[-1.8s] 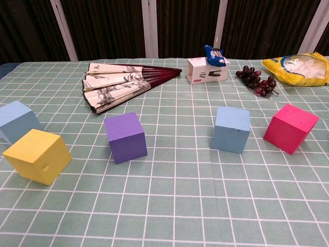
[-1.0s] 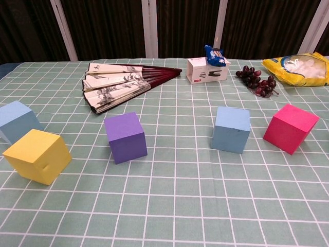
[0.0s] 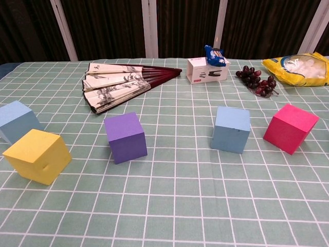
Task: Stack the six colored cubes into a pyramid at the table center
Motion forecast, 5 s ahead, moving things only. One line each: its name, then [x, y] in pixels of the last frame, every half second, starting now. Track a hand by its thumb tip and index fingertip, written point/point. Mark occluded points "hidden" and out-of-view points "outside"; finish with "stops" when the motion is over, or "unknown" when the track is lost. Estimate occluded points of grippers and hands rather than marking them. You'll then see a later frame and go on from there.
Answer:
purple cube: [126, 137] [126, 137] [127, 137] [133, 134] [138, 130] [136, 127] [135, 126] [136, 125] [141, 122] [159, 110] [171, 104]
left robot hand: outside outside [91, 135]/[108, 77] [122, 145]/[135, 90] [128, 141]/[138, 89] [125, 136]/[134, 84] [124, 136]/[132, 85] [127, 136]/[134, 87] [135, 132]/[142, 87] [153, 118]/[163, 77] [164, 111]/[177, 72]

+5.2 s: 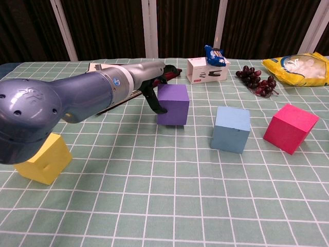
purple cube: [173, 104] [171, 108] [168, 108] [167, 109] [167, 110] [165, 110] stops
left robot hand: [167, 111]/[179, 74] [164, 113]/[177, 77] [161, 114]/[177, 78] [160, 115]/[176, 79] [160, 116]/[174, 80] [158, 116]/[172, 81] [155, 122]/[170, 83] [150, 103]/[160, 55] [73, 85]/[83, 26] [25, 60]/[31, 3] [21, 53]/[24, 1]

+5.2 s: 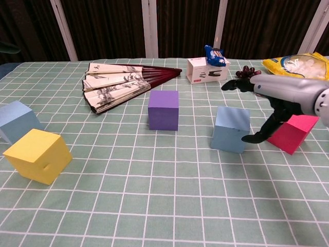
light blue cube: [231, 130] [231, 130] [228, 129] [222, 114] [222, 108] [214, 109] [206, 110] [200, 110] [198, 110] [197, 111] [195, 111]
right robot hand: [243, 139]/[222, 89] [239, 136]/[224, 90] [232, 136]/[221, 91] [228, 121]/[213, 76] [229, 113]/[208, 73] [222, 114]/[198, 77] [213, 115]/[189, 78] [207, 114]/[184, 78] [205, 115]/[182, 79] [204, 116]/[182, 79] [202, 116]/[180, 80]

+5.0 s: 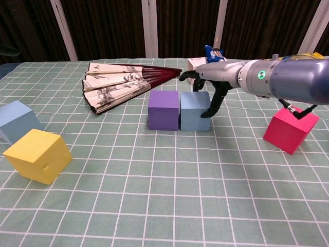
red cube: [290, 129] [290, 129] [290, 129] [290, 129] [290, 129] [290, 129] [290, 129] [292, 128] [292, 125] [290, 123] [271, 115]
left robot hand: [19, 53]/[21, 0] [19, 51]/[20, 0] [19, 51]/[20, 0] [19, 49]/[20, 0] [21, 47]/[21, 0] [24, 46]/[24, 0] stops
right robot hand: [202, 116]/[180, 80] [200, 116]/[179, 79] [201, 118]/[180, 82] [210, 114]/[188, 77] [236, 112]/[215, 73] [267, 119]/[247, 78] [275, 129]/[255, 88] [287, 133]/[270, 92] [288, 131]/[274, 89] [285, 129]/[272, 86] [268, 121]/[248, 81]

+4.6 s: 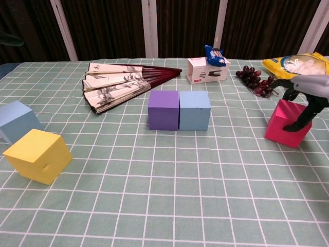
red cube: [288, 123] [266, 113] [245, 108] [232, 109] [229, 110] [226, 110] [225, 111] [224, 111] stops
right robot hand: [284, 129]/[271, 86] [264, 119]/[242, 80] [244, 115]/[217, 79] [232, 115]/[204, 80] [227, 116]/[199, 81] [225, 116]/[197, 81] [223, 117]/[196, 82] [221, 117]/[194, 82] [219, 117]/[193, 82] stops

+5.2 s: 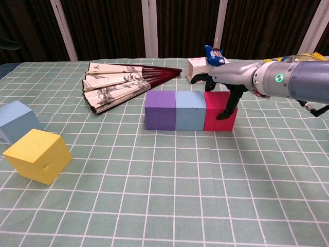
left robot hand: [20, 46]/[21, 0] [20, 47]/[21, 0] [20, 48]/[21, 0] [21, 49]/[22, 0] [23, 53]/[24, 0] [25, 51]/[26, 1] [27, 66]/[35, 8] [29, 97]/[54, 38] [8, 138]/[60, 81] [0, 154]/[61, 103] [11, 162]/[70, 111]
right robot hand: [217, 118]/[191, 82] [217, 118]/[191, 83] [223, 121]/[197, 83] [259, 116]/[233, 69] [312, 120]/[290, 66] [328, 139]/[306, 86] [328, 142]/[310, 88] outside outside outside outside

